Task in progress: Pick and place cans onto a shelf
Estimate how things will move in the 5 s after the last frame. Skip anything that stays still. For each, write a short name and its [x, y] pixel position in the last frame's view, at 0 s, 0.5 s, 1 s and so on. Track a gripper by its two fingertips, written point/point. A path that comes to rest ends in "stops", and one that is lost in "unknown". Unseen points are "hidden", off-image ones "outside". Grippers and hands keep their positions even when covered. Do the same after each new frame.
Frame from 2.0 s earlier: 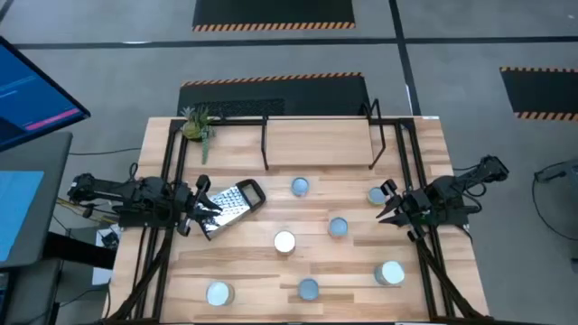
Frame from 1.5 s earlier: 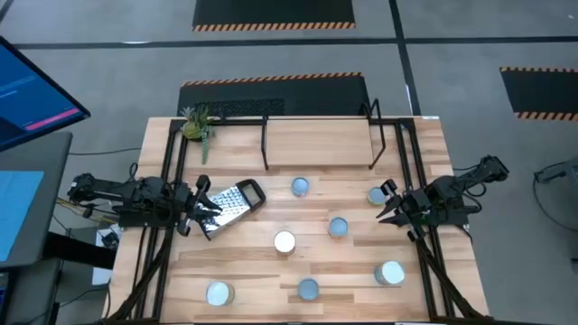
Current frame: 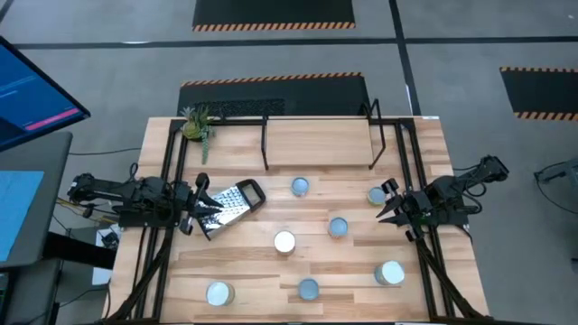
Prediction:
robot's left gripper: [223, 207]/[222, 211] [225, 188]/[225, 191] [214, 180]/[213, 183] [204, 166]/[205, 169] [225, 187]/[225, 190] [230, 208]/[229, 212] [230, 233]/[229, 236] [207, 250]/[206, 254] [212, 251]/[211, 255] [211, 263]/[211, 267] [208, 272]/[208, 275]
robot's right gripper: [379, 223]/[377, 217] [374, 213]/[372, 207] [404, 217]/[402, 210] [399, 214]/[398, 208] [377, 176]/[378, 171] [370, 181]/[371, 176] [370, 191]/[370, 186] [364, 198]/[363, 193] [363, 201]/[362, 196] [363, 201]/[362, 196] [360, 204]/[359, 200]

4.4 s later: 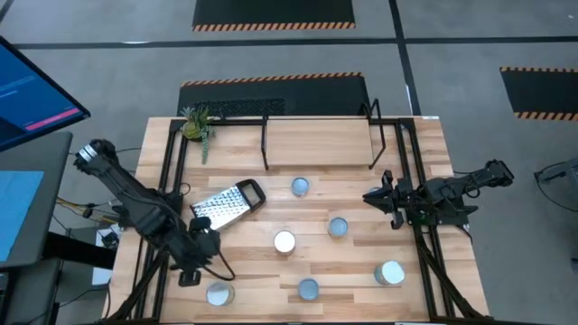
robot's left gripper: [212, 260]/[211, 264] [207, 272]/[207, 276] [215, 266]/[215, 271] [218, 273]/[218, 286] [221, 283]/[219, 300] [221, 271]/[220, 289] [222, 268]/[222, 285] [222, 274]/[221, 291] [225, 275]/[223, 286] [228, 274]/[228, 274] [227, 251]/[227, 251]

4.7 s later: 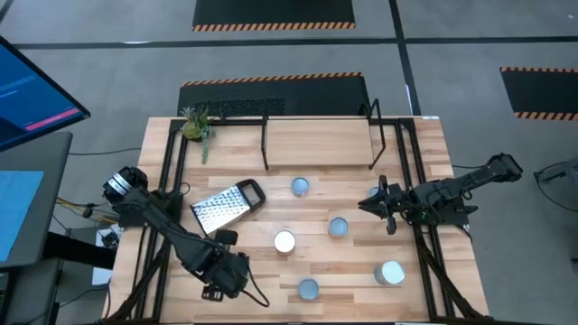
robot's left gripper: [228, 269]/[228, 269] [239, 231]/[239, 231] [276, 159]/[276, 159] [291, 125]/[291, 125] [293, 135]/[293, 135] [290, 136]/[290, 136] [290, 135]/[290, 135] [287, 128]/[287, 131] [293, 128]/[294, 133] [304, 152]/[305, 157] [301, 142]/[303, 147]

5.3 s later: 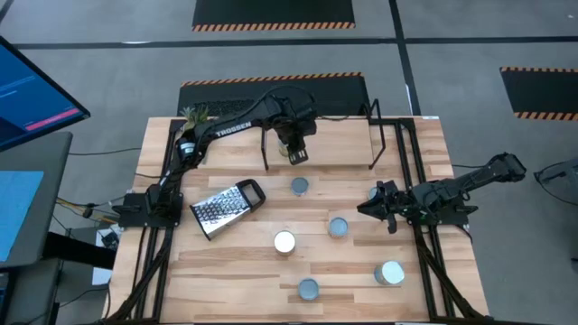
green-label tall can: [288, 143] [288, 143] [285, 138] [281, 125] stops
robot's left gripper: [299, 145]/[301, 149] [297, 154]/[298, 157] [293, 143]/[294, 146] [287, 131]/[288, 134] [285, 132]/[287, 135] [284, 163]/[285, 166] [280, 225]/[279, 230] [280, 230]/[278, 234] [284, 229]/[282, 234] [287, 229]/[286, 235] [283, 230]/[283, 231]
robot's right gripper: [357, 210]/[357, 207] [357, 210]/[357, 207] [357, 210]/[357, 207] [357, 210]/[357, 207] [357, 211]/[357, 207] [357, 211]/[357, 207] [359, 217]/[358, 213] [362, 226]/[361, 222] stops

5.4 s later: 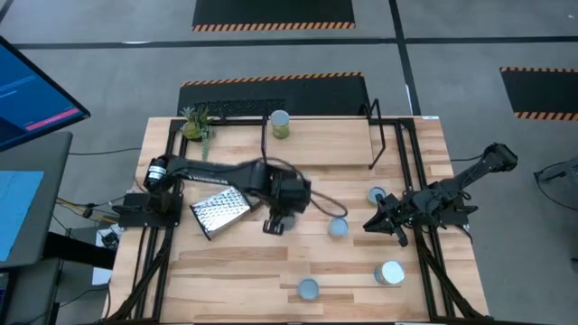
orange-label tall can: [286, 221] [286, 186] [285, 151] [287, 153] [280, 147] stops
robot's left gripper: [288, 209]/[288, 209] [290, 137]/[290, 137] [282, 127]/[282, 127] [287, 142]/[287, 142] [279, 133]/[279, 133] [279, 133]/[279, 135] [284, 127]/[284, 129] [294, 172]/[294, 175] [283, 223]/[282, 225] [245, 236]/[245, 238] [261, 223]/[261, 225]
robot's right gripper: [364, 230]/[363, 226] [364, 230]/[362, 226] [364, 229]/[362, 225] [364, 228]/[362, 224] [364, 228]/[362, 224] [364, 228]/[362, 224] [364, 228]/[362, 224] [363, 230]/[361, 226] [362, 228]/[361, 225] [362, 227]/[360, 224] [358, 216]/[357, 212]

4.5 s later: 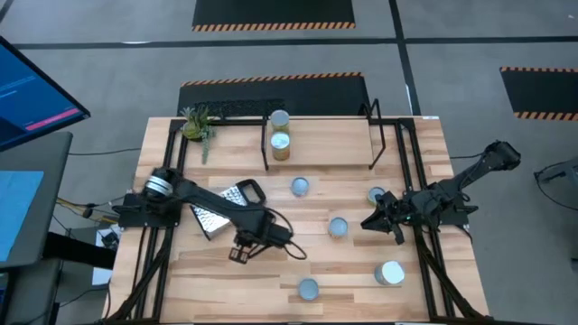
teal-label tall can: [389, 274] [389, 274] [389, 274] [389, 274] [389, 274] [389, 274] [389, 274] [371, 268] [348, 261] [331, 211] [315, 150]
robot's left gripper: [245, 236]/[245, 238] [261, 223]/[261, 225] [260, 214]/[260, 216] stops
robot's right gripper: [362, 227]/[360, 224] [358, 216]/[357, 212] [362, 234]/[362, 230] [393, 269]/[395, 264] [396, 272]/[398, 268] [396, 268]/[398, 263] [397, 264]/[398, 260] [392, 269]/[393, 265] [362, 255]/[362, 255] [330, 166]/[330, 166] [321, 132]/[321, 132]

